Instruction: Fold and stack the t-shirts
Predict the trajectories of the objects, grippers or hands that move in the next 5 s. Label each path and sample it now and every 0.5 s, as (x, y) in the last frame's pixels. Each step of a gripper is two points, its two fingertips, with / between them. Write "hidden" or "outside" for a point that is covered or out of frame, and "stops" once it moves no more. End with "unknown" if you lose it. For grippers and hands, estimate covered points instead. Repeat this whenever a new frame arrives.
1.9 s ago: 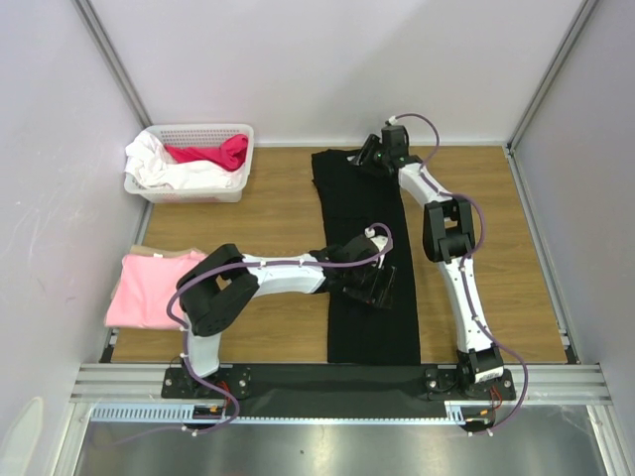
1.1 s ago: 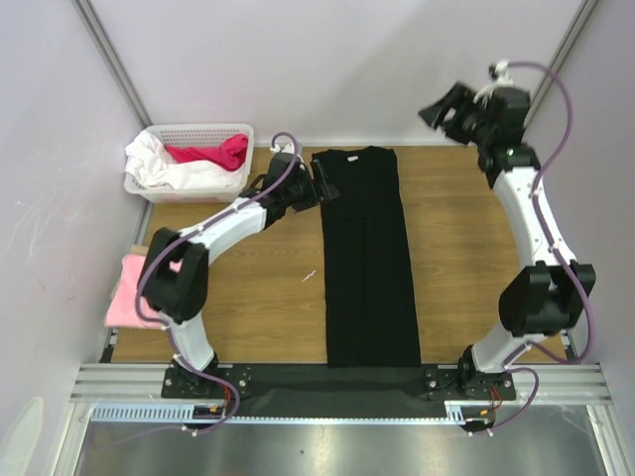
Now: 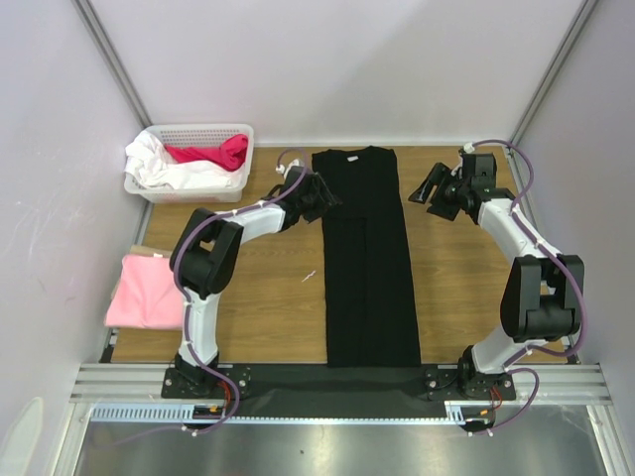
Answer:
robot's left gripper: (326, 212)/(341, 202) (329, 216)/(339, 208) (333, 211)/(334, 211) (327, 219)/(327, 219) (310, 209)/(330, 200) (323, 233)/(346, 231) (305, 264)/(332, 263) (307, 318)/(334, 313) (320, 361)/(342, 351) (326, 361)/(340, 349) (331, 360)/(333, 359)
robot's right gripper: (410, 198)/(427, 209) (411, 200)/(428, 211) (412, 201)/(428, 212) (412, 203)/(428, 214) (407, 206)/(425, 216) (388, 229)/(406, 237) (398, 249)/(419, 259) (403, 292)/(424, 305) (404, 307)/(424, 320) (405, 315)/(424, 328) (408, 327)/(427, 341)

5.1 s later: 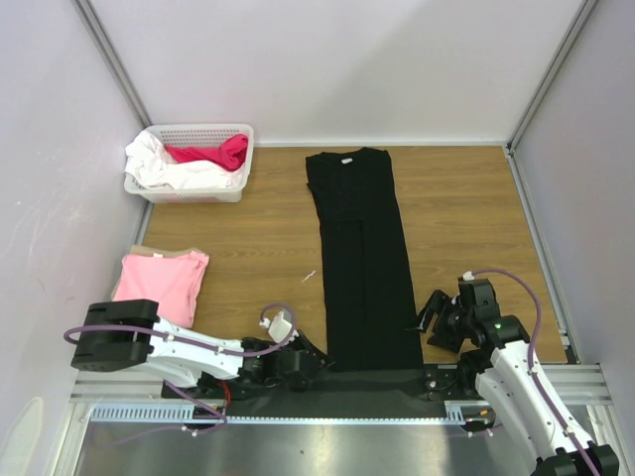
black t-shirt: (364, 260) (359, 260) (358, 260) (358, 260) (358, 260) (358, 258) (357, 245) (357, 226) (357, 221) stops
robot's left gripper: (332, 360)/(332, 359) (320, 356)/(320, 356) (317, 356)/(317, 356) (316, 355)/(316, 355) (316, 355)/(316, 355) (313, 348)/(313, 348) (316, 322)/(316, 322) (311, 272)/(311, 272) (321, 239)/(321, 239) (321, 234)/(321, 234) (318, 231)/(318, 231)
robot's right gripper: (407, 328)/(426, 341) (401, 337)/(419, 348) (397, 344)/(414, 356) (394, 353)/(411, 363) (399, 363)/(401, 364) (402, 357)/(402, 357) (391, 322)/(391, 322) (393, 255)/(393, 255) (394, 236)/(394, 236) (392, 227)/(392, 227) (388, 220)/(388, 220)

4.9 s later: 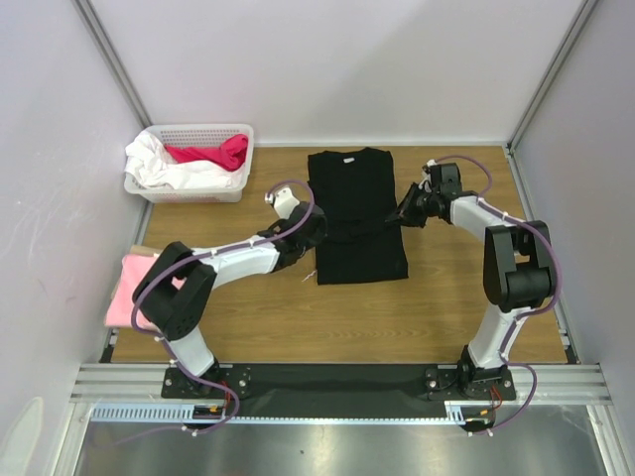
black t-shirt: (357, 217) (357, 216) (358, 215) (359, 213) (359, 213) (359, 213) (359, 213) (359, 214) (357, 220) (352, 236) (348, 251)
robot's left gripper: (317, 231)/(317, 231) (319, 230)/(319, 230) (322, 224)/(322, 224) (316, 223)/(330, 216) (312, 191)/(337, 184) (339, 243)/(362, 244) (326, 270)/(348, 269) (328, 272)/(338, 271) (327, 277)/(327, 277) (312, 303)/(312, 303) (294, 297)/(314, 297)
robot's right gripper: (388, 220)/(388, 220) (392, 223)/(392, 223) (394, 218)/(394, 218) (388, 201)/(396, 207) (387, 183)/(400, 191) (395, 235)/(409, 242) (402, 248)/(415, 255) (406, 257)/(414, 261) (403, 275)/(404, 275) (394, 307)/(394, 307) (387, 287)/(404, 294)

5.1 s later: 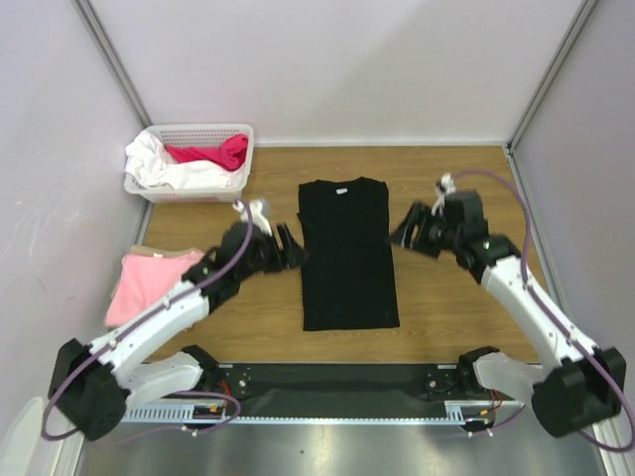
robot's left gripper: (287, 257)/(308, 254) (295, 212)/(310, 207) (294, 214)/(308, 208) (301, 213)/(305, 210) (303, 201)/(303, 201) (303, 197)/(303, 197) (301, 199)/(306, 198) (293, 202)/(307, 197) (291, 204)/(305, 199) (291, 204)/(305, 199) (286, 220)/(308, 215)
robot's right gripper: (387, 241)/(404, 247) (359, 191)/(371, 194) (365, 183)/(376, 186) (368, 184)/(377, 187) (366, 191)/(376, 192) (351, 190)/(365, 187) (360, 194)/(373, 192) (365, 198)/(368, 198) (370, 195)/(370, 195) (377, 194)/(379, 194) (373, 187)/(394, 190)

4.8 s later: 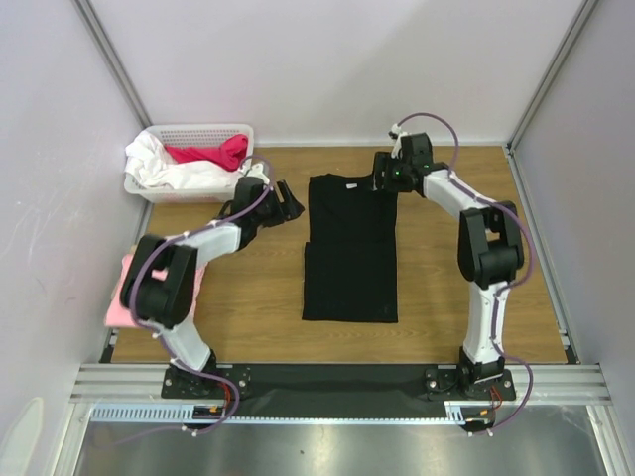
black t-shirt: (351, 248) (351, 248) (351, 248) (351, 248) (351, 248) (351, 248) (349, 247) (349, 224) (350, 211) (350, 200) (346, 199)
robot's left gripper: (284, 215)/(304, 208) (294, 270)/(318, 267) (296, 301)/(318, 297) (299, 307)/(318, 302) (301, 309)/(317, 304) (305, 311)/(312, 309) (306, 312)/(306, 312) (306, 248)/(306, 248) (315, 185)/(315, 185) (327, 159)/(327, 159) (318, 168)/(318, 168)
robot's right gripper: (369, 186)/(388, 187) (386, 265)/(407, 272) (390, 303)/(408, 312) (385, 313)/(400, 321) (389, 317)/(397, 321) (393, 320)/(395, 320) (395, 318)/(395, 318) (395, 253)/(395, 253) (394, 190)/(394, 190) (402, 171)/(402, 171) (395, 168)/(395, 168)

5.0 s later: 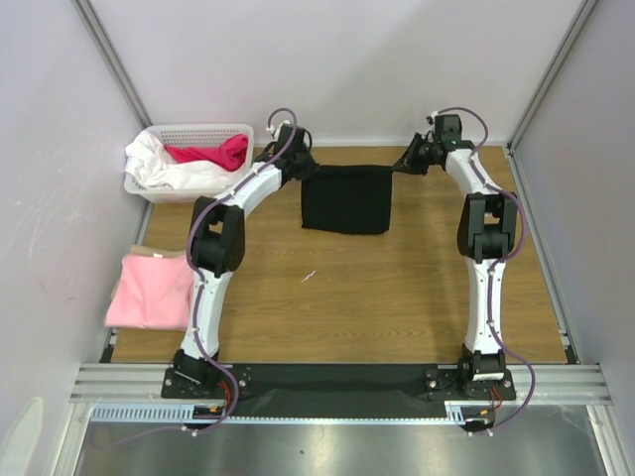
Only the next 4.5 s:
black t-shirt: (346, 199) (344, 198) (344, 198) (344, 198) (343, 196) (339, 196) (335, 197) stops
robot's left gripper: (318, 169)/(318, 169) (297, 172)/(318, 159) (307, 164)/(327, 158) (314, 170)/(323, 167) (320, 163)/(320, 163) (309, 169)/(309, 169) (296, 171)/(296, 171) (290, 178)/(290, 177) (277, 196)/(297, 185) (287, 202)/(305, 192)
robot's right gripper: (394, 168)/(394, 168) (389, 147)/(402, 155) (391, 164)/(405, 172) (383, 164)/(395, 171) (378, 173)/(380, 174) (373, 171)/(373, 171) (362, 161)/(362, 161) (354, 165)/(359, 167) (355, 163)/(367, 168) (353, 175)/(366, 179)

